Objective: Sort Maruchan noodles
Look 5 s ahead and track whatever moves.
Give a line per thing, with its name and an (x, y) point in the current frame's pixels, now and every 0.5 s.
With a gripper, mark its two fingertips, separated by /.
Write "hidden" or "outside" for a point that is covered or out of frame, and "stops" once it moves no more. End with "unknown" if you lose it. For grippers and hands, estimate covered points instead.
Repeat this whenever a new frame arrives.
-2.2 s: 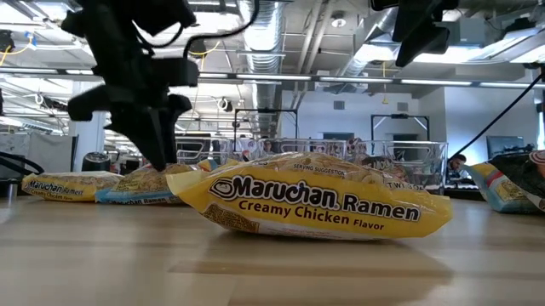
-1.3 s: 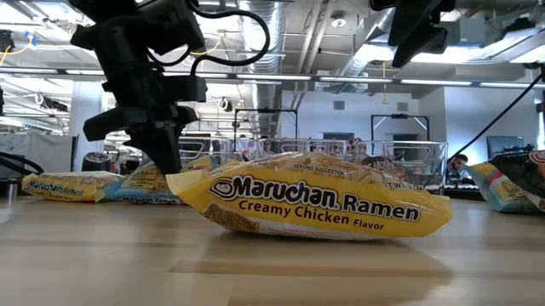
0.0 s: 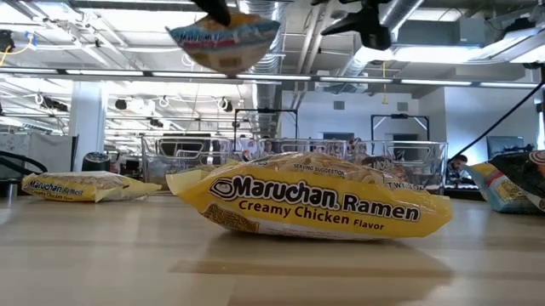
blue Maruchan ramen packet: (225, 43) (242, 20) (256, 7) (264, 4) (263, 6) (261, 6) (259, 7) (266, 23) (282, 56) (294, 92) (295, 121)
robot's left gripper: (232, 22)/(232, 22) outside outside outside outside outside outside outside outside outside outside
robot's right gripper: (311, 5)/(321, 35) outside/(307, 25) outside/(305, 20) outside/(298, 9) outside/(282, 14) outside outside (282, 5)/(282, 6) (287, 37)/(287, 37) (305, 65)/(306, 65) (298, 101)/(298, 102)

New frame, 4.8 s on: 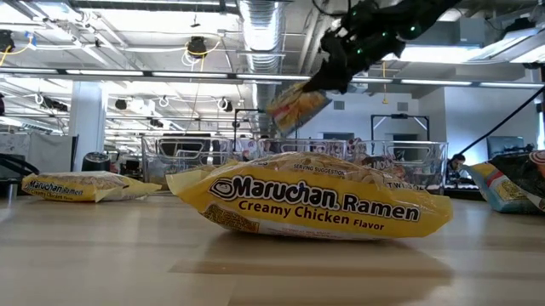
blue Maruchan ramen packet: (297, 108) (292, 140) (290, 153) hidden hidden hidden hidden hidden hidden hidden hidden
robot's left gripper: outside outside outside outside outside outside outside outside outside (193, 8)/(197, 10) (196, 12)/(198, 15)
robot's right gripper: (302, 86)/(302, 86) (296, 121)/(296, 121) (292, 134)/(292, 134) (293, 148)/(294, 149) (300, 156)/(306, 157) (302, 151)/(312, 154) (300, 128)/(309, 132) (293, 108)/(301, 113) (290, 96)/(298, 107) (299, 50)/(303, 77) (311, 38)/(311, 73)

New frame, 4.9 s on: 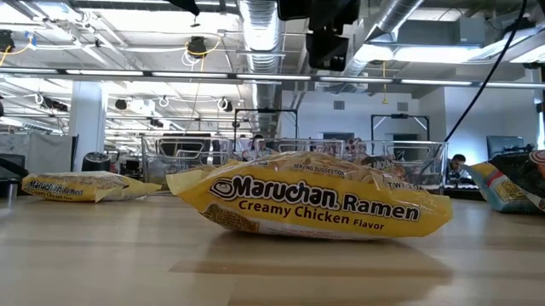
yellow Maruchan ramen packet: (310, 196) (310, 196) (310, 196) (310, 196) (306, 193) (297, 185) (287, 178) (249, 163) (217, 123) (217, 99) (222, 85)
robot's left gripper: (196, 11)/(198, 14) (192, 18)/(195, 20) (188, 24)/(191, 26) (189, 26)/(191, 27) (187, 28)/(189, 30) (187, 28)/(189, 30) (187, 28)/(189, 30) (186, 29)/(188, 31) (182, 32)/(184, 34) (180, 33)/(183, 35) (186, 23)/(192, 23)
robot's right gripper: (311, 32)/(311, 67) (316, 83)/(311, 115) (313, 124)/(307, 154) (325, 171)/(321, 193) (312, 172)/(311, 193) (322, 187)/(320, 206) (313, 196)/(313, 198) (279, 159)/(279, 159) (244, 95)/(244, 95) (236, 81)/(236, 81) (242, 77)/(242, 77)

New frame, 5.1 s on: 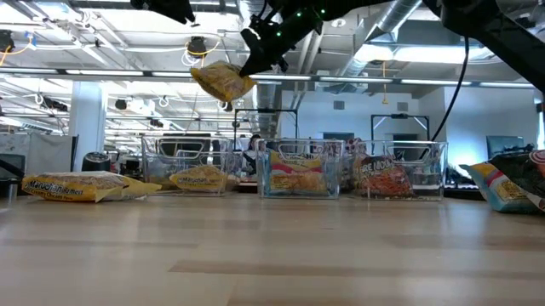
yellow Maruchan ramen packet: (223, 81) (215, 92) (203, 118) (203, 134) (203, 149) (203, 162) (203, 164) stops
robot's left gripper: (187, 22)/(193, 21) (187, 21)/(193, 21) (187, 25)/(192, 25) (187, 25)/(192, 25) (187, 26)/(192, 25) (187, 26)/(192, 25) (187, 26)/(192, 25) (187, 26)/(192, 25) (187, 26)/(192, 25) (178, 37)/(183, 36) (175, 43)/(178, 39)
robot's right gripper: (241, 72)/(241, 72) (231, 85)/(231, 85) (222, 105)/(222, 105) (221, 121)/(221, 121) (222, 135)/(222, 135) (221, 140)/(221, 140) (220, 147)/(222, 146) (215, 118)/(219, 118) (198, 128)/(201, 132) (210, 123)/(213, 127) (231, 77)/(234, 83)

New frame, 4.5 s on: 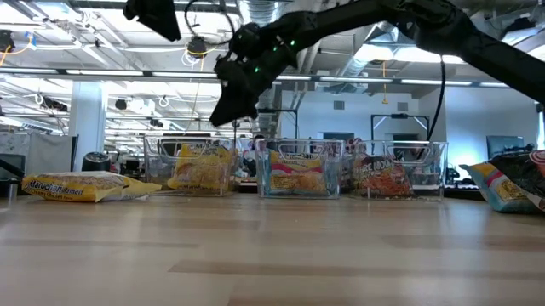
black spicy noodle packet: hidden hidden hidden hidden hidden hidden hidden hidden (529, 120) (500, 105) (385, 86)
robot's left gripper: (176, 39)/(180, 38) (175, 43)/(179, 38) (171, 41)/(172, 33) (171, 36)/(169, 28) stops
robot's right gripper: (211, 119)/(215, 124) (233, 75)/(236, 81) (284, 49)/(288, 67) (334, 34)/(336, 60) outside/(536, 32) outside outside outside outside outside (397, 65)/(397, 65)

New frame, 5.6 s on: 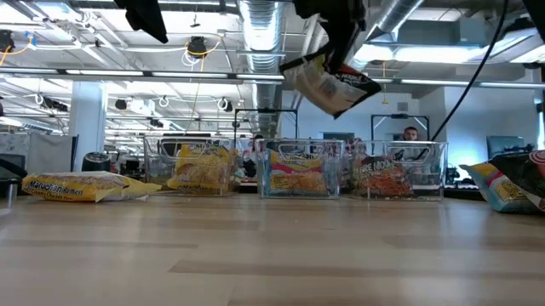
black spicy noodle packet: (330, 83) (352, 95) (379, 127) (388, 151) (391, 163) (393, 170) (395, 172) (397, 175) stops
robot's left gripper: (168, 41)/(166, 35) (171, 43)/(171, 39) (177, 40)/(178, 37) (178, 39)/(180, 36) (177, 39)/(179, 37) stops
robot's right gripper: (337, 70)/(337, 70) (355, 83)/(355, 83) (384, 114)/(384, 114) (390, 136)/(390, 136) (384, 151)/(384, 151) (393, 165)/(394, 164) (393, 168)/(394, 165) (404, 161)/(404, 158) (394, 162)/(396, 160) (400, 161)/(402, 159) (381, 140)/(384, 139)

